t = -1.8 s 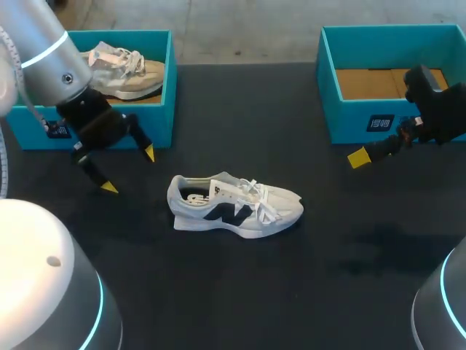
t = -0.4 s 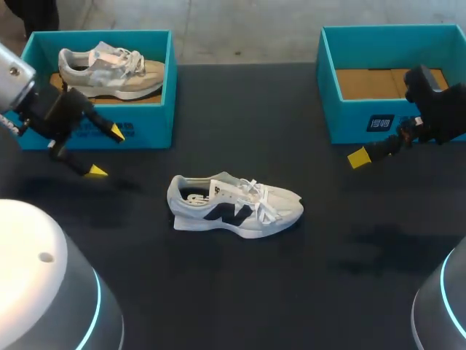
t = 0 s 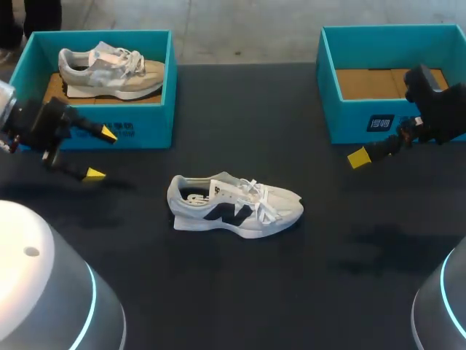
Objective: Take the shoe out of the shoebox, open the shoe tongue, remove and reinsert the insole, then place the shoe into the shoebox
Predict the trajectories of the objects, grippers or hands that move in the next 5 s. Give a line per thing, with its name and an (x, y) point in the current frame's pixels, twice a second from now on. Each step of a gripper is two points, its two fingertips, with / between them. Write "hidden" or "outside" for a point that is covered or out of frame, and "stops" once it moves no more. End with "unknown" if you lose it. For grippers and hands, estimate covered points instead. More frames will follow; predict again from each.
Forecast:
robot's left gripper: (114, 143)/(104, 175) (111, 153)/(104, 185) (115, 168)/(109, 198) (121, 173)/(113, 204) (121, 173)/(114, 204) (121, 173)/(114, 204) (136, 182)/(132, 213) (154, 183)/(150, 212) (172, 186)/(167, 215) (183, 189)/(178, 218) (194, 191)/(188, 219)

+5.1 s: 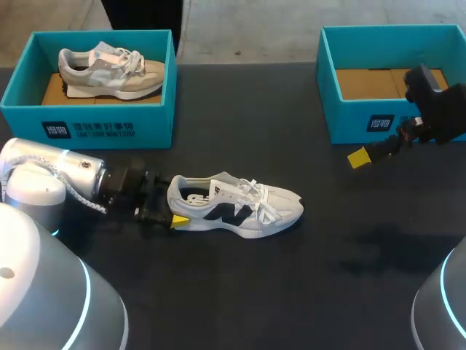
robot's right gripper: (351, 163)/(368, 157) (351, 163)/(368, 157) (351, 163)/(368, 157) (351, 163)/(368, 157) (351, 163)/(368, 157) (330, 148)/(355, 148) (296, 136)/(334, 141) (273, 143)/(315, 149) (267, 140)/(310, 146) (260, 141)/(305, 150) (227, 142)/(271, 151)

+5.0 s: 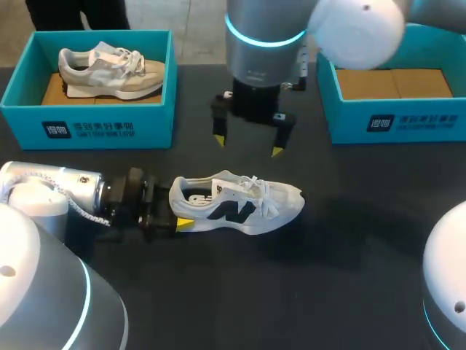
robot's right gripper: (227, 142)/(271, 151) (214, 158)/(257, 163) (205, 179)/(247, 180) (203, 182)/(244, 181) (206, 184)/(246, 179) (207, 191)/(244, 183) (203, 198)/(239, 189) (211, 202)/(245, 192) (229, 196)/(251, 189) (250, 187)/(252, 186) (269, 185)/(270, 185)

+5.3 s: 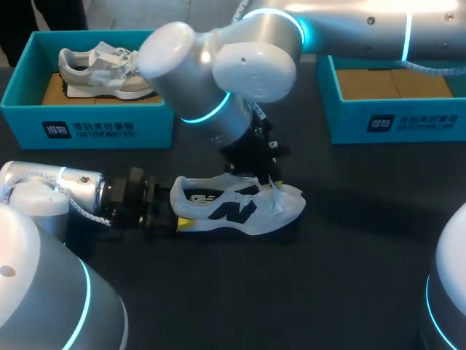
robot's right gripper: (279, 187)/(280, 187) (275, 198)/(295, 194) (271, 201)/(306, 194) (258, 184)/(295, 177) (237, 157)/(278, 154) (214, 151)/(256, 146) (216, 154)/(225, 149) (220, 150)/(220, 150) (214, 150)/(214, 150) (214, 170)/(214, 170) (210, 174)/(210, 174)

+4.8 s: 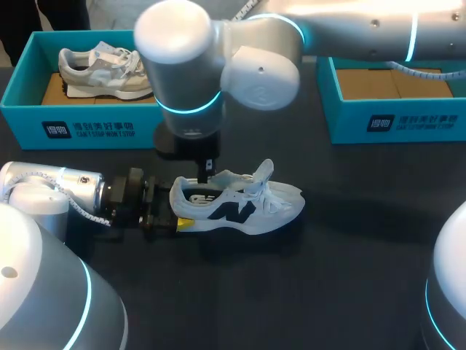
robot's right gripper: (211, 175)/(211, 175) (211, 174)/(211, 174) (212, 183)/(212, 183) (217, 191)/(217, 191) (223, 199)/(223, 199) (223, 194)/(224, 192) (219, 198)/(221, 187) (218, 204)/(221, 192) (222, 201)/(222, 200) (222, 201)/(222, 201) (230, 192)/(230, 192)

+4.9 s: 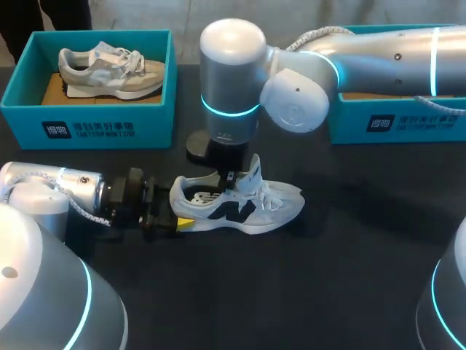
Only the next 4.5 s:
black insole with white logo: (236, 203) (237, 200) (237, 199) (234, 197) (230, 197) (226, 195) stops
robot's right gripper: (228, 194)/(228, 194) (234, 187)/(234, 187) (235, 185)/(235, 185) (230, 182)/(230, 181) (222, 181)/(222, 181) (214, 180)/(215, 180) (208, 179)/(208, 179) (204, 178)/(204, 178) (205, 180)/(205, 173) (204, 174)/(204, 162)

